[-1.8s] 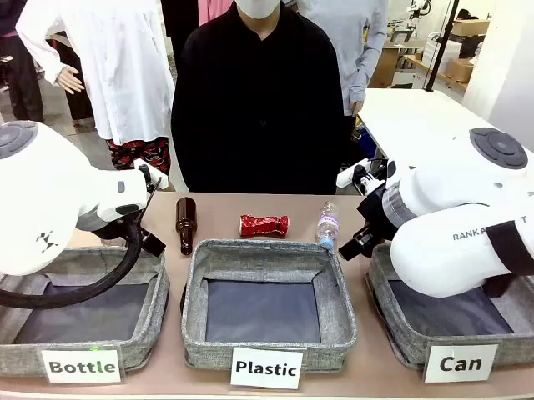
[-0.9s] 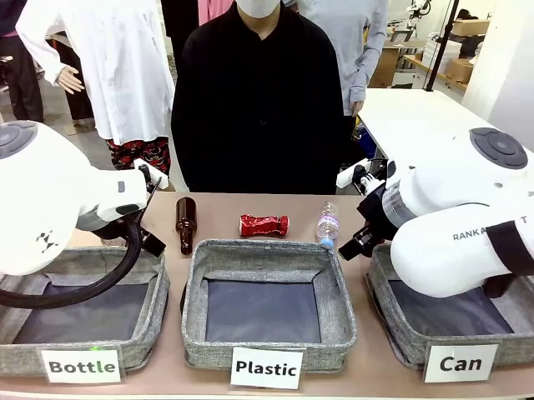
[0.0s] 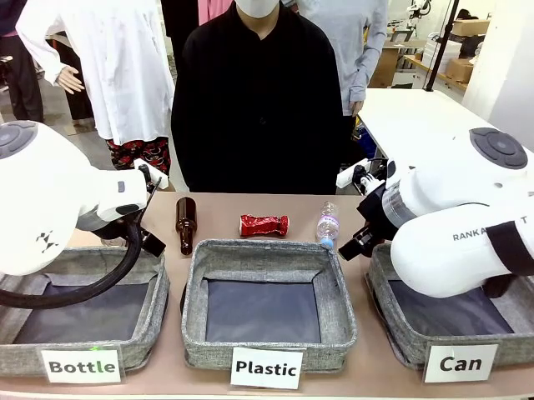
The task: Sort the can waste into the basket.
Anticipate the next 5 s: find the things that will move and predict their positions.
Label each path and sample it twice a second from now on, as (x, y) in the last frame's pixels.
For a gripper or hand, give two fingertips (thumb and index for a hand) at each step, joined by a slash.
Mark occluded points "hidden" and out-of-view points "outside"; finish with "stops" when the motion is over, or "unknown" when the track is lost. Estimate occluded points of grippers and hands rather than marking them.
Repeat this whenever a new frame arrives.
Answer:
brown glass bottle: hidden (376, 221) (376, 221) (376, 221) (376, 221) (376, 221) (376, 221) (372, 199) (309, 168) (234, 162) (136, 264)
hand on the left: outside outside outside outside outside outside outside (227, 191)/(224, 198) (242, 173)/(243, 185) (222, 166)/(222, 186) (142, 246)/(116, 263)
hand on the right: outside outside outside outside outside (336, 167)/(345, 165) (357, 211)/(383, 214) (354, 204)/(383, 213) (305, 170)/(312, 184) (264, 153)/(260, 164) (275, 157)/(275, 166)
robot's left gripper: (160, 253)/(131, 234) (195, 224)/(167, 206) (55, 175)/(52, 194) outside outside outside (76, 149)/(56, 180) (113, 166)/(83, 185) (131, 170)/(101, 187) (128, 172)/(101, 191) outside
robot's right gripper: (369, 234)/(342, 254) (369, 188)/(341, 210) (512, 173)/(493, 148) outside outside outside stops

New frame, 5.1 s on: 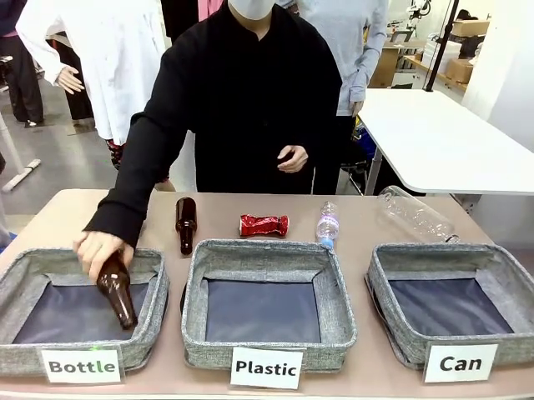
crushed black can: (122, 225) (122, 225) (122, 225) (122, 225) (122, 225) (122, 225) (122, 225) (122, 225) (122, 225) (125, 226) (124, 212)
brown glass bottle: (115, 288) (113, 299) stops
small plastic bottle with blue cap: (328, 225) (328, 225) (328, 225) (328, 225) (328, 225) (328, 225) (330, 222) (334, 213) (315, 224) (283, 299) (288, 304)
hand on the left: (126, 265)/(93, 281) (124, 269)/(101, 287) (209, 197)/(200, 209) (260, 154)/(260, 162) (260, 155)/(261, 164) (266, 159)/(268, 166) (267, 163)/(269, 169) (259, 167)/(261, 174) (254, 168)/(255, 175) stops
hand on the right: (279, 157)/(279, 167) (273, 161)/(274, 169) (262, 168)/(262, 175) (257, 171)/(255, 178) (258, 171)/(256, 178) (283, 175)/(284, 180) (308, 185)/(314, 187) (322, 198)/(337, 195) (308, 208)/(322, 204) (279, 264)/(282, 277) (281, 248)/(288, 268)
robot's left gripper: outside outside (17, 152)/(14, 187) (12, 162)/(3, 195) (103, 191)/(77, 210) (135, 202)/(103, 211) (133, 222)/(99, 225) (143, 218)/(109, 223) (133, 226)/(131, 226) (136, 223)/(130, 225) (140, 205)/(125, 209)

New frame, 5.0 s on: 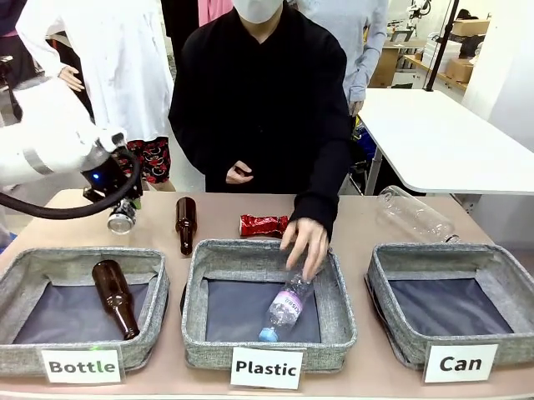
crushed black can: (124, 212) (75, 229) (102, 259) (128, 289) (184, 295) (247, 294) (310, 294) (373, 294) (435, 293) (449, 295) (451, 297)
large clear plastic bottle: (417, 217) (417, 217) (417, 217) (417, 217) (401, 211) (381, 203) (360, 196) (340, 188) (319, 180) (266, 190) (222, 213)
hand on the left: (251, 171)/(253, 177) (255, 169)/(258, 176) (250, 168)/(253, 175) (245, 167)/(248, 174) (247, 167)/(250, 174) (251, 167)/(253, 175) (255, 167)/(256, 176) (258, 167)/(260, 176) (262, 167)/(263, 177) (244, 171)/(225, 190) (227, 184)/(191, 211)
hand on the right: (281, 248)/(288, 268) (305, 177)/(305, 182) outside outside outside outside outside outside (300, 169)/(317, 173) (288, 164)/(294, 170) (277, 160)/(274, 169)
robot's left gripper: (140, 205)/(125, 209) (97, 231)/(90, 235) (66, 267)/(62, 265) (97, 295)/(100, 287) (255, 349)/(265, 322) (396, 295)/(403, 272) (461, 295)/(460, 277) (466, 293)/(463, 269) (467, 293)/(465, 256) (460, 288)/(455, 252) (436, 263)/(424, 231)

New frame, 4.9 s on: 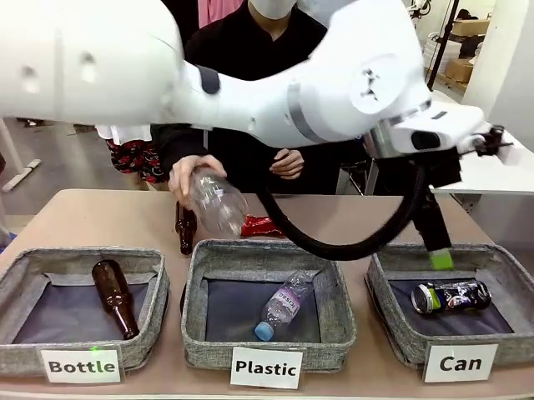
brown glass bottle: (186, 224) (186, 224) (186, 224) (186, 224) (186, 224) (186, 224) (186, 224) (186, 224) (186, 224) (186, 223) (158, 210)
small plastic bottle with blue cap: (286, 305) (299, 299) (311, 292) stops
large clear plastic bottle: (217, 202) (240, 254) (263, 305) stops
hand on the left: (225, 175)/(186, 202) (234, 219)/(209, 243) (244, 263)/(232, 284) (237, 151)/(229, 157) (244, 151)/(242, 161) (244, 140)/(244, 148) (246, 134)/(247, 141) (247, 141)/(247, 148) (220, 181)/(208, 190) (198, 215)/(174, 225) (172, 206)/(144, 215)
hand on the right: (275, 158)/(271, 168) (285, 165)/(284, 172) (294, 173)/(296, 177) (285, 175)/(290, 182) outside outside outside outside outside outside outside
robot's left gripper: (446, 268)/(434, 235) (456, 285)/(455, 249) (455, 298)/(456, 264) (405, 245)/(400, 223) (276, 160)/(267, 169) (96, 132)/(99, 163) outside/(5, 187) outside stops
robot's right gripper: outside outside outside outside outside (454, 236)/(441, 180) (456, 226)/(455, 167) (452, 229)/(448, 169) (451, 229)/(447, 170) (446, 238)/(434, 182) (382, 212)/(348, 177)

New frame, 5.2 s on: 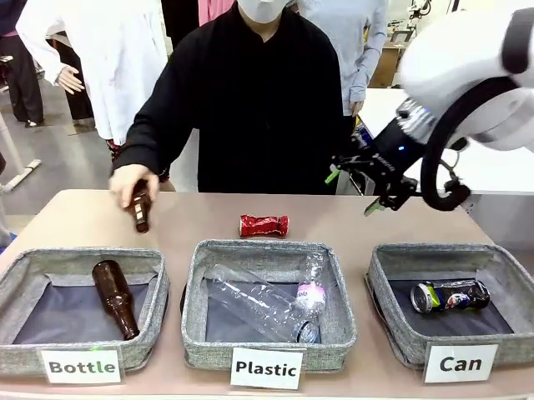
brown glass bottle: (139, 202) (113, 253) (86, 303) (72, 307) (56, 311) (57, 311) (69, 307) stops
hand on the left: (154, 199)/(124, 207) (125, 240)/(95, 253) (96, 280)/(65, 299) (193, 190)/(189, 203) outside outside outside outside outside outside outside
robot's left gripper: outside outside outside outside outside/(2, 216) (16, 207)/(26, 243) (11, 203)/(24, 239) stops
robot's right gripper: (364, 213)/(330, 183) (356, 210)/(323, 181) (324, 209)/(288, 192) (306, 210)/(269, 200) (277, 210)/(240, 209) (276, 213)/(239, 212) (270, 199)/(240, 210) (258, 202)/(250, 223) (255, 203)/(254, 228) (272, 212)/(272, 236) (273, 211)/(273, 235)

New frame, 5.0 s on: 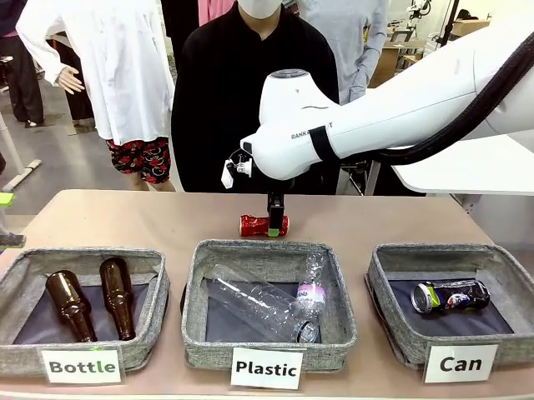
crushed red can: (264, 226) (264, 226) (264, 226) (264, 226) (264, 225) (264, 225) (264, 221) (263, 204) (300, 201) (393, 217) (469, 254)
robot's right gripper: (273, 211)/(273, 235) (275, 205)/(275, 229) (276, 203)/(276, 224) (276, 212)/(276, 232) (275, 221)/(275, 235) (274, 229)/(275, 233) (274, 225)/(274, 234) (269, 209)/(269, 219) (292, 197)/(290, 208) (406, 223)/(402, 236) (484, 261)/(478, 277)

